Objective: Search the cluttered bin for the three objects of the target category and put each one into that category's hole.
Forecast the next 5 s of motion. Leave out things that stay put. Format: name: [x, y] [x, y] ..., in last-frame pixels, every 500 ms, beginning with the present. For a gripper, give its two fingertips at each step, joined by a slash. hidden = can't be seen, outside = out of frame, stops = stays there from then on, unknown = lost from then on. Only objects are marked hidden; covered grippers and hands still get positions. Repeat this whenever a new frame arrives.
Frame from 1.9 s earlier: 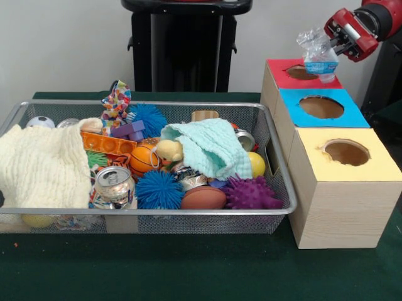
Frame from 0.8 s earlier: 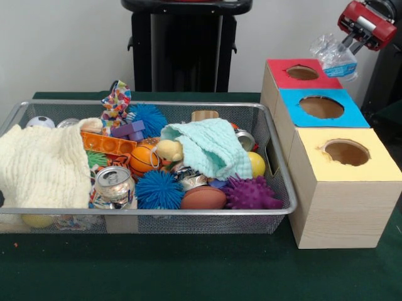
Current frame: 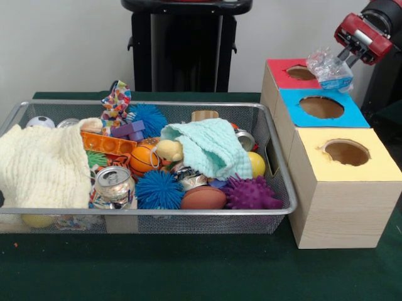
crushed clear plastic bottle: [330, 70] [331, 72] [320, 78] [315, 81] [334, 84] [339, 86] [339, 86] [339, 86] [339, 86] [335, 86] [331, 86]
gripper: [342, 61]/[342, 61] [343, 63]/[343, 63] [333, 68]/[333, 68] [330, 71]/[330, 71] [347, 75]/[347, 75] [351, 78]/[351, 78] [352, 78]/[352, 78] [352, 78]/[352, 78] [352, 78]/[352, 78] [348, 78]/[348, 78] [343, 79]/[343, 79]

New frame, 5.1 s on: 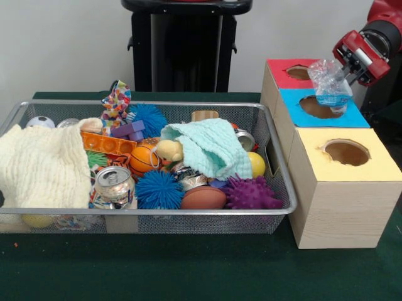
gripper: [342, 78]/[342, 78] [343, 86]/[329, 70] [340, 86]/[325, 68] [332, 86]/[317, 68] [304, 112]/[285, 95] [258, 151]/[237, 136] [245, 178]/[224, 165] [242, 196]/[221, 185] [251, 194]/[230, 185] [258, 188]/[236, 180] [266, 180]/[243, 174]

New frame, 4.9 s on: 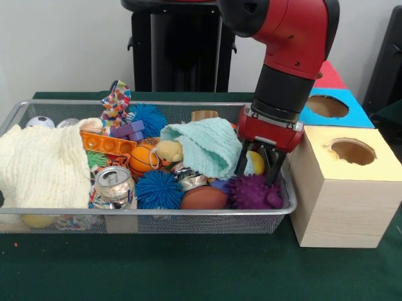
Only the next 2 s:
gripper: [265, 181]/[243, 175] [272, 165]/[249, 159] [279, 138]/[254, 133] [267, 128]/[241, 124] [217, 136]/[191, 131]

